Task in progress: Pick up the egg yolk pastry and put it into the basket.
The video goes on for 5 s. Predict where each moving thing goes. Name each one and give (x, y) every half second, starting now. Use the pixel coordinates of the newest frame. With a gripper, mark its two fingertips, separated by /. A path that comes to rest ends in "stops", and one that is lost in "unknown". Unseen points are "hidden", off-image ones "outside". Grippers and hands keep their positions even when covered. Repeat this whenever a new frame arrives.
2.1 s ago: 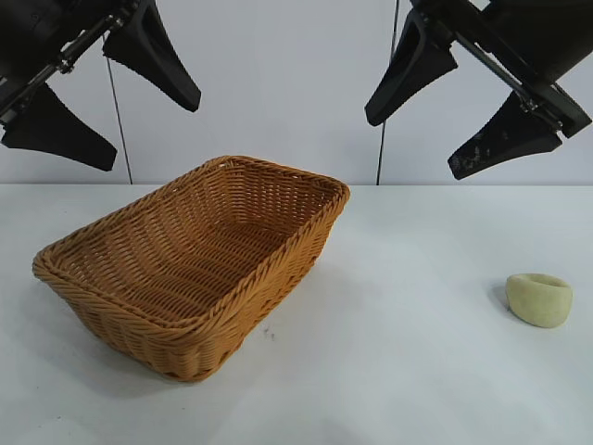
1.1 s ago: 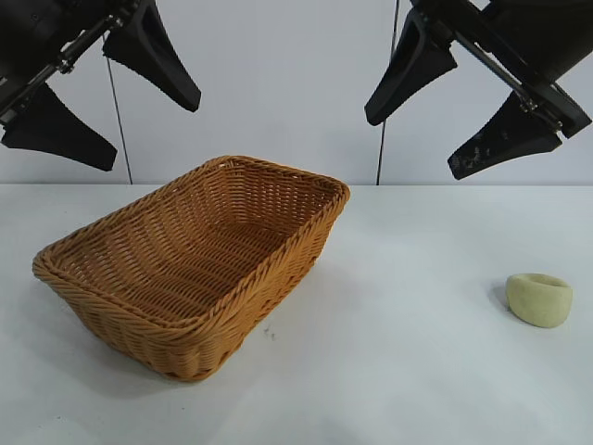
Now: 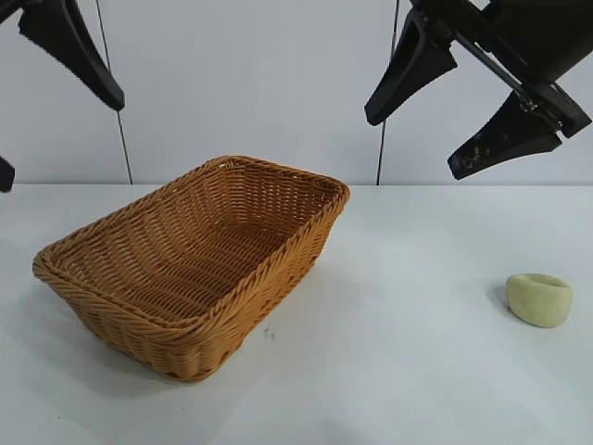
brown wicker basket: (192, 266) (192, 266) (192, 266) (192, 266) (192, 266) (201, 268) (224, 253) (232, 215) (252, 238) (254, 260) (258, 271)
robot's left gripper: (21, 166)/(100, 113) outside/(85, 207) (28, 325)/(105, 268) (63, 323)/(131, 269) (79, 359)/(143, 307) (96, 356)/(128, 330) (118, 312)/(131, 302) (84, 250)/(98, 243) (110, 251)/(124, 247) (129, 274)/(142, 271) (130, 281)/(150, 277)

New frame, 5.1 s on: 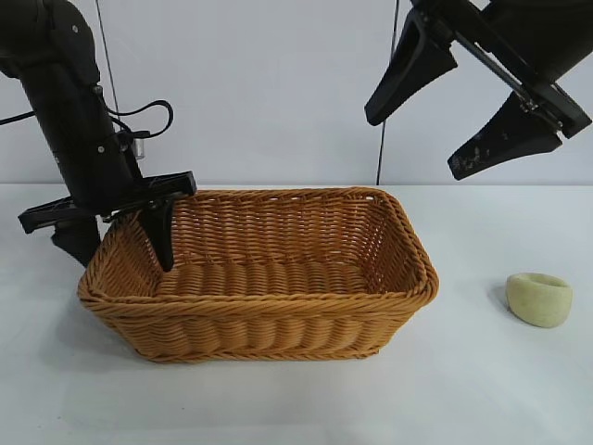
robot's left gripper: (119, 284)/(161, 275) (96, 234)/(159, 224) (91, 110)/(152, 104) outside/(30, 99) outside outside stops
robot's right gripper: (389, 138)/(442, 173) (389, 138)/(442, 173) (389, 138)/(442, 173) (389, 138)/(442, 173) (389, 138)/(442, 173) (390, 138)/(442, 173) (390, 138)/(442, 173) (390, 138)/(442, 173) (429, 149)/(487, 171) (527, 173)/(591, 182) (508, 257)/(567, 265)

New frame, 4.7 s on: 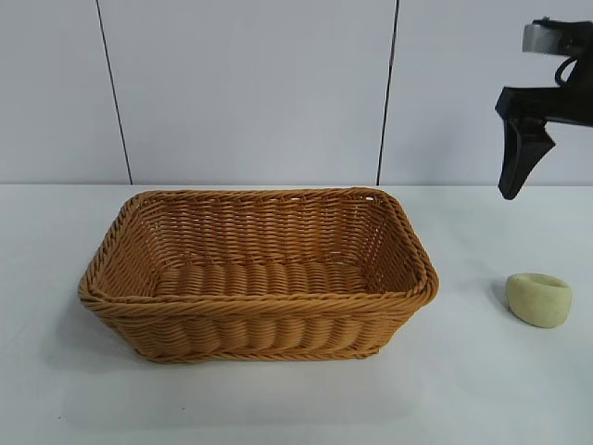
pale yellow egg yolk pastry: (538, 299) (538, 299) (534, 299) (532, 241) (490, 163) (377, 129) (277, 203) (276, 256) (276, 275) stops
robot's right gripper: (528, 206)/(591, 215) (501, 295)/(559, 302) (515, 312)/(546, 316) (521, 277)/(540, 279) (513, 146)/(531, 147) (360, 136)/(378, 137) (261, 216)/(278, 215) (257, 271)/(284, 268) (245, 184)/(297, 178) (321, 131)/(369, 125) (465, 119)/(515, 117)

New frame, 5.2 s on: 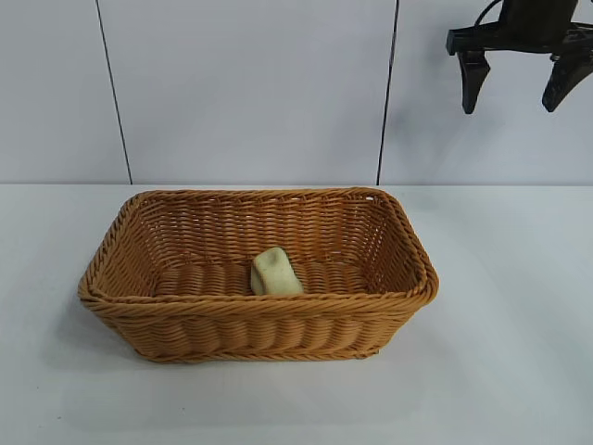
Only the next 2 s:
robot's right gripper: (486, 119)/(538, 118) (511, 157)/(567, 156) outside outside outside

